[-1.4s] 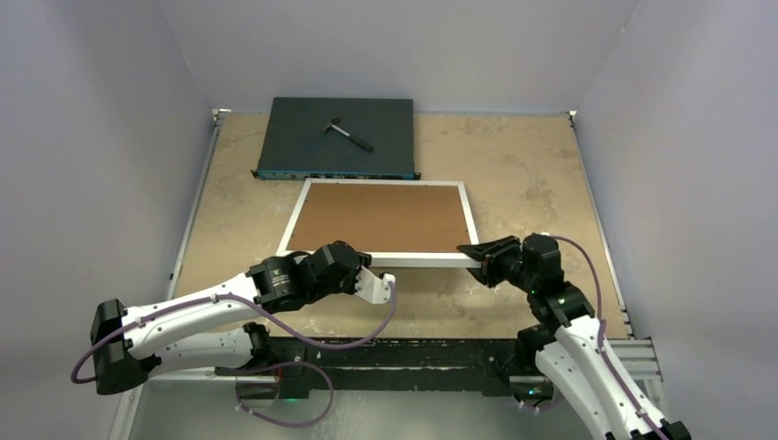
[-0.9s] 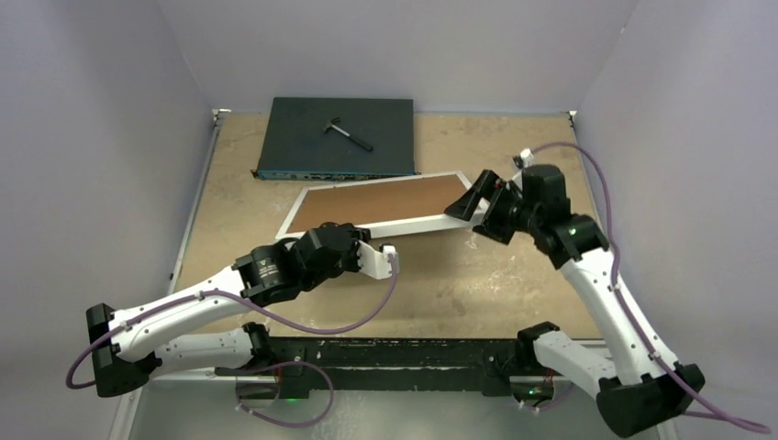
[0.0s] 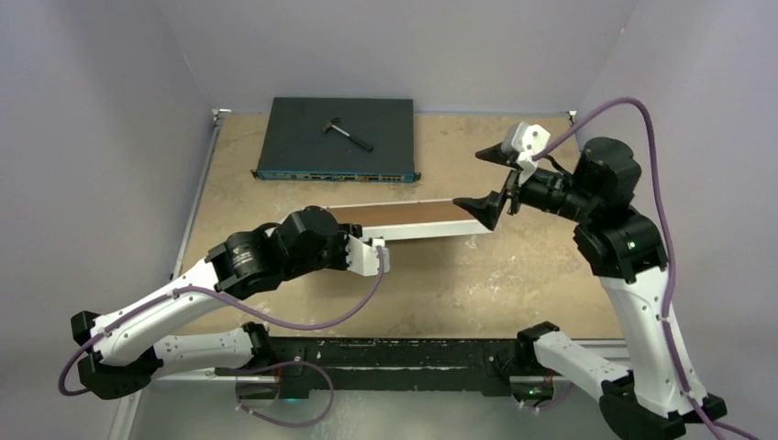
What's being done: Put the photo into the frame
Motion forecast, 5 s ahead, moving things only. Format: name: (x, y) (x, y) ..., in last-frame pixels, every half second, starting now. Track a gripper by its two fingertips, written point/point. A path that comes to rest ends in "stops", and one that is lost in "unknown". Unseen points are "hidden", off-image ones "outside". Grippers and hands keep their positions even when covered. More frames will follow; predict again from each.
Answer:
white picture frame with photo: (388, 220) (388, 226) (385, 231) (373, 225) (369, 215) (379, 198) (378, 206) (369, 233) (362, 241) stops
robot's left gripper: (348, 228)/(348, 239) (345, 231)/(346, 243) (343, 230)/(343, 242) (339, 209)/(341, 235) (284, 119)/(324, 168) (301, 117)/(339, 165) (311, 110)/(340, 145) (250, 157)/(275, 174) (251, 195)/(270, 207) (252, 195)/(272, 206) (257, 202)/(275, 213)
robot's right gripper: (453, 195)/(473, 153) (381, 251)/(379, 209) (389, 255)/(391, 221) (384, 235)/(386, 222) (368, 209)/(372, 198) (384, 156)/(387, 147) (400, 186)/(404, 179) (404, 192)/(408, 186) (393, 197)/(403, 184) (411, 196)/(438, 191) (434, 262)/(458, 276)

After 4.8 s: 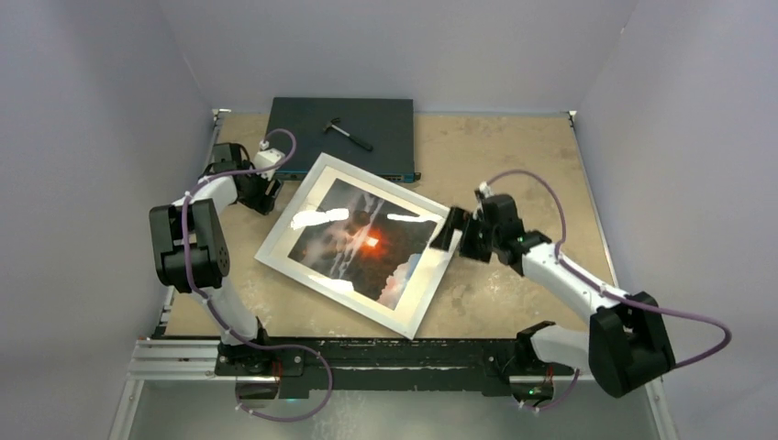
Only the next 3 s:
white picture frame with photo: (360, 243) (360, 243) (372, 255) (388, 257) stops
robot's left gripper: (253, 196)/(272, 207) (264, 206)/(281, 218) (276, 238)/(286, 255) (290, 251)/(297, 269) (278, 234)/(295, 258) (251, 216)/(281, 222) (257, 211)/(286, 211)
robot's right gripper: (431, 244)/(458, 252) (425, 246)/(448, 261) (432, 232)/(457, 246) (440, 224)/(466, 238) (451, 226)/(480, 239) (503, 182)/(532, 201) (521, 191)/(551, 208)

